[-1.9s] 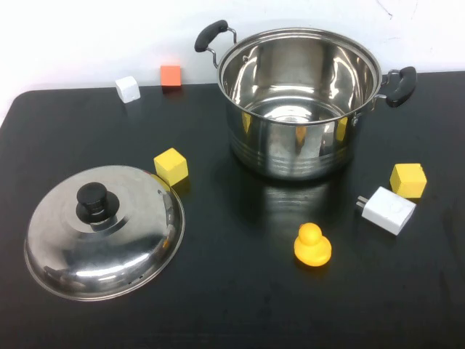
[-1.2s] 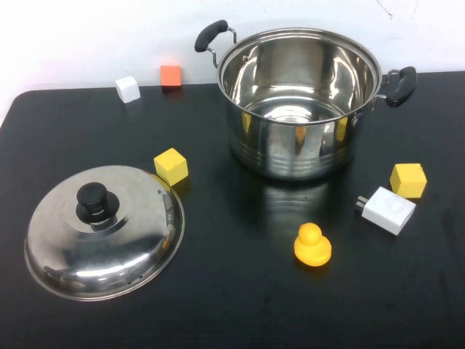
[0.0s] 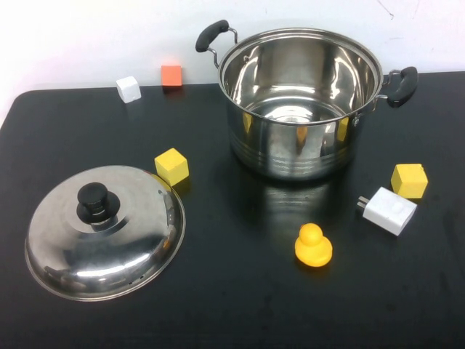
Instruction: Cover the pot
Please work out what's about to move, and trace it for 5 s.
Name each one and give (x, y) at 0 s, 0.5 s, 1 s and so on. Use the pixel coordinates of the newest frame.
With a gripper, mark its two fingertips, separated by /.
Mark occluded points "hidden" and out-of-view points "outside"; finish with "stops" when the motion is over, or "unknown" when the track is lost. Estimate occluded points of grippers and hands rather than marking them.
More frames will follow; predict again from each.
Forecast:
steel lid with black knob: (105, 233) (105, 233) (105, 233) (105, 233) (105, 233) (105, 233) (105, 233) (106, 233) (142, 96) (270, 37) (303, 60)
robot's left gripper: outside outside outside outside outside outside (74, 177)/(112, 179) (100, 186)/(122, 189) (108, 38)/(132, 37) outside (322, 11)/(343, 17)

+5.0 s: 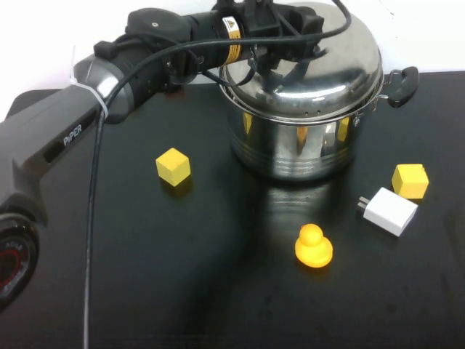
steel lid with black knob: (303, 60) (253, 1) (164, 16) (259, 45) (299, 58) (300, 63) (294, 65) (288, 62) stops
steel pot with black handles: (299, 102) (299, 102) (299, 102) (299, 102) (299, 102) (300, 101) (294, 97) (287, 93) (288, 91) stops
robot's left gripper: (322, 11)/(343, 17) outside outside outside outside/(357, 2) (330, 12)/(356, 18) (307, 18)/(332, 19) (305, 20)/(329, 22) (307, 15)/(331, 16) (298, 20)/(335, 23) outside

